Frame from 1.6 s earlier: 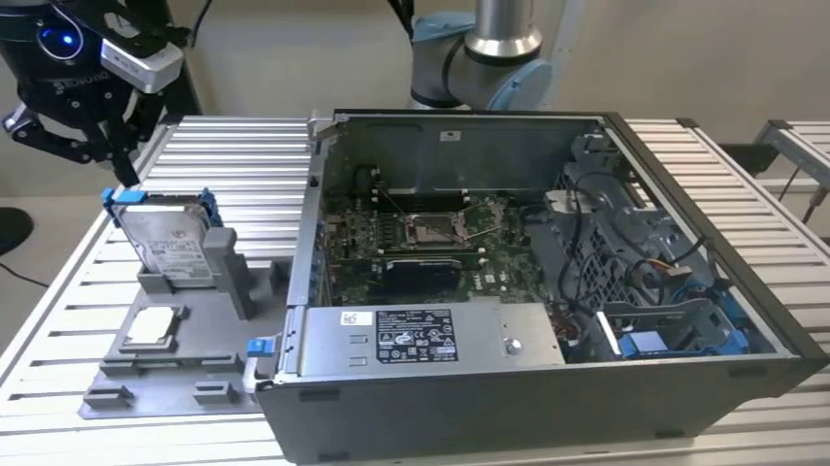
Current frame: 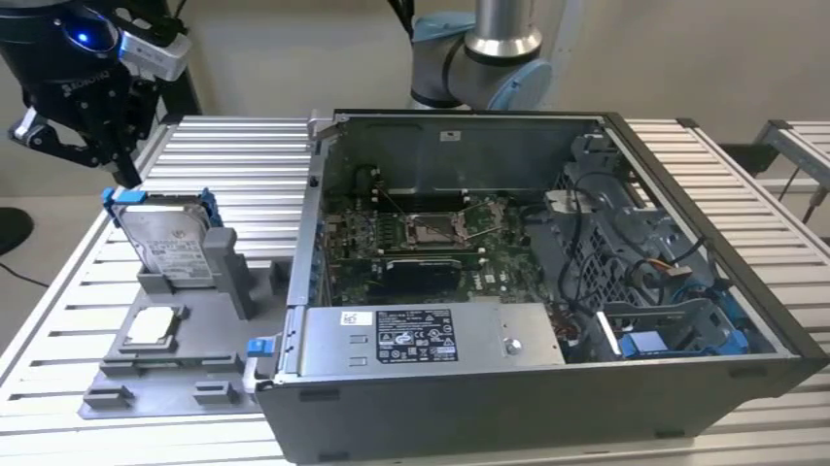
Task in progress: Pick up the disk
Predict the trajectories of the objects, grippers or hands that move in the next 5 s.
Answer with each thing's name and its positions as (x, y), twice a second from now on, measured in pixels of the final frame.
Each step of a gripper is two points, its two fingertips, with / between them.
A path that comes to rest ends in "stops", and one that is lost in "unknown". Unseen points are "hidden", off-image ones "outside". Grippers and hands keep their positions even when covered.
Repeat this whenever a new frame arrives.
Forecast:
black two-finger gripper: (130, 188)/(137, 183) (129, 188)/(137, 183) (127, 187)/(135, 182) (126, 186)/(134, 181) (124, 185)/(131, 180) (123, 185)/(130, 179) (121, 185)/(128, 178) (119, 184)/(126, 177) (118, 184)/(125, 177) (115, 187)/(127, 175) (112, 192)/(130, 172)

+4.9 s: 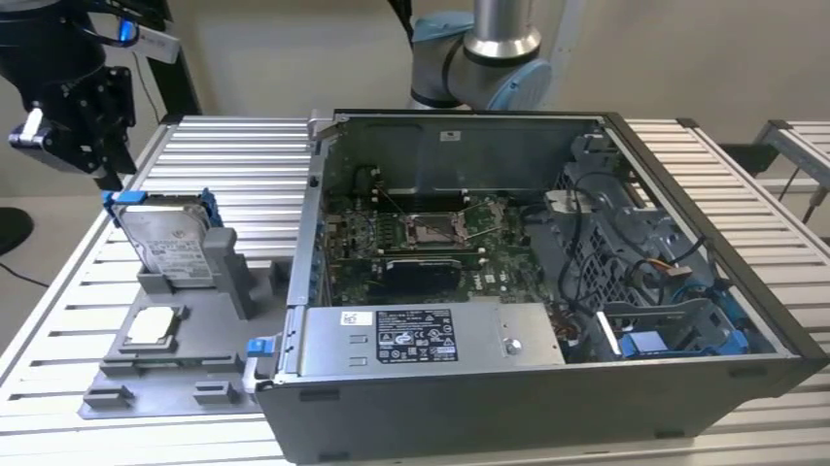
black two-finger gripper: (112, 192)/(130, 172) (112, 196)/(133, 171) (113, 199)/(135, 172) (112, 203)/(135, 174) (111, 206)/(135, 176) (111, 210)/(135, 178) (112, 214)/(136, 181) (120, 220)/(143, 187) (125, 225)/(147, 192) (128, 229)/(149, 195) (130, 233)/(151, 199)

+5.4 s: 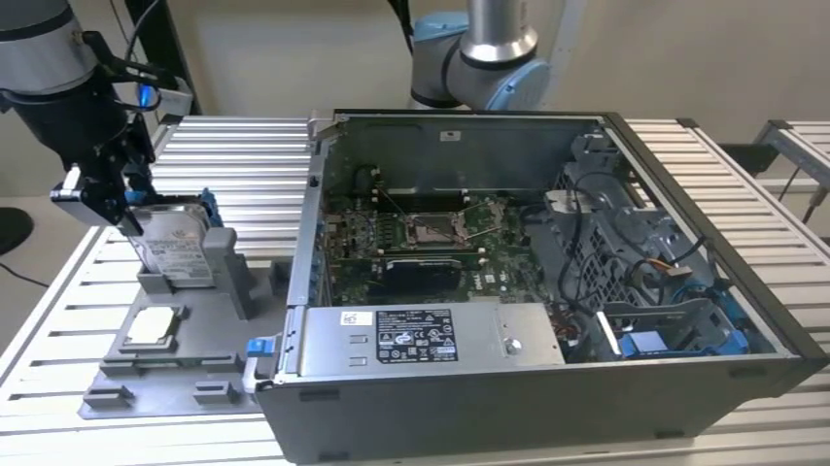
black two-finger gripper: (132, 236)/(153, 202) (136, 237)/(155, 204) (138, 239)/(158, 205) (140, 241)/(160, 207) (140, 241)/(160, 207) (142, 240)/(158, 211) (144, 237)/(155, 219) stops

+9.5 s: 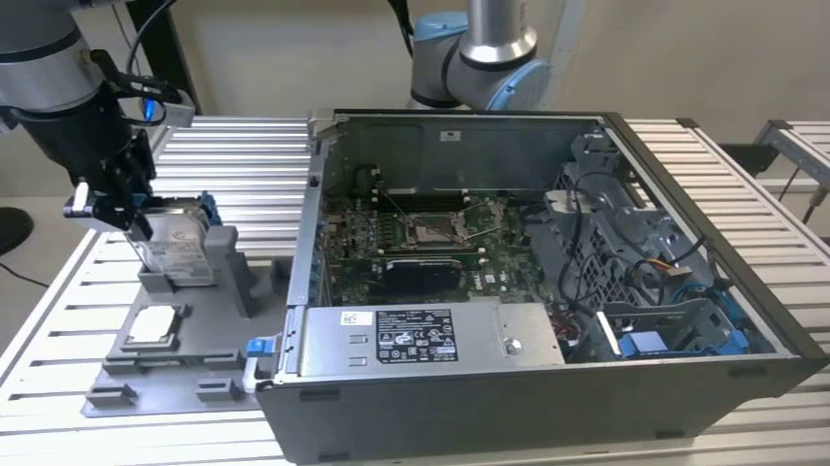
hard disk in blue caddy: (171, 239) (171, 241) (171, 241) (171, 241) (171, 238) (168, 233) (166, 229) (165, 228) (165, 228) (162, 222) (160, 218)
black two-finger gripper: (143, 239)/(152, 227) (141, 241)/(150, 228) (141, 241)/(150, 228) (141, 241)/(150, 228) (141, 238)/(150, 225) (139, 233)/(148, 220) (136, 229)/(145, 216) (136, 228)/(145, 216) (135, 228)/(144, 215) (132, 220)/(141, 207) (129, 216)/(138, 203)

